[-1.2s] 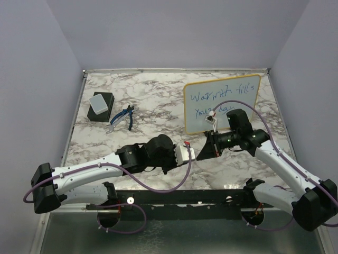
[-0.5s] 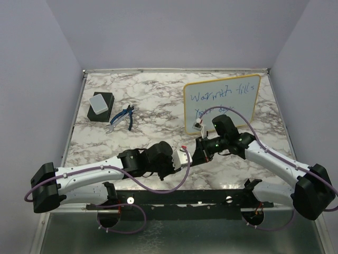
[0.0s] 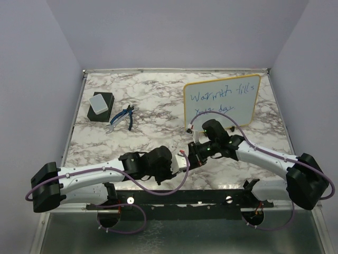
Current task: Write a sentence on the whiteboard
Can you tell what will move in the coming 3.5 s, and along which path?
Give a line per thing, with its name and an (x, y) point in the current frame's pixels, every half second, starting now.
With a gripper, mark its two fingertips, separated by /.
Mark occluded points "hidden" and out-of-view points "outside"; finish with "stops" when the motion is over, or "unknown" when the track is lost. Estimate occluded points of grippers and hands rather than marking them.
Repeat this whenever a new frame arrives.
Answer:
marker pen with blue cap: hidden hidden (192, 155) (188, 152) (184, 150) (178, 155) stops
robot's left gripper: (172, 176)/(172, 176) (177, 166)/(179, 171) (173, 145)/(183, 160) (136, 119)/(152, 124) (134, 119)/(151, 122) (131, 118)/(148, 120) (107, 114)/(127, 111) (96, 115)/(117, 110)
robot's right gripper: (183, 171)/(183, 171) (184, 167)/(184, 167) (193, 155)/(194, 155) (188, 151)/(188, 151) (184, 149)/(186, 148) (184, 143)/(195, 142) (219, 123)/(236, 126) (238, 110)/(258, 113)

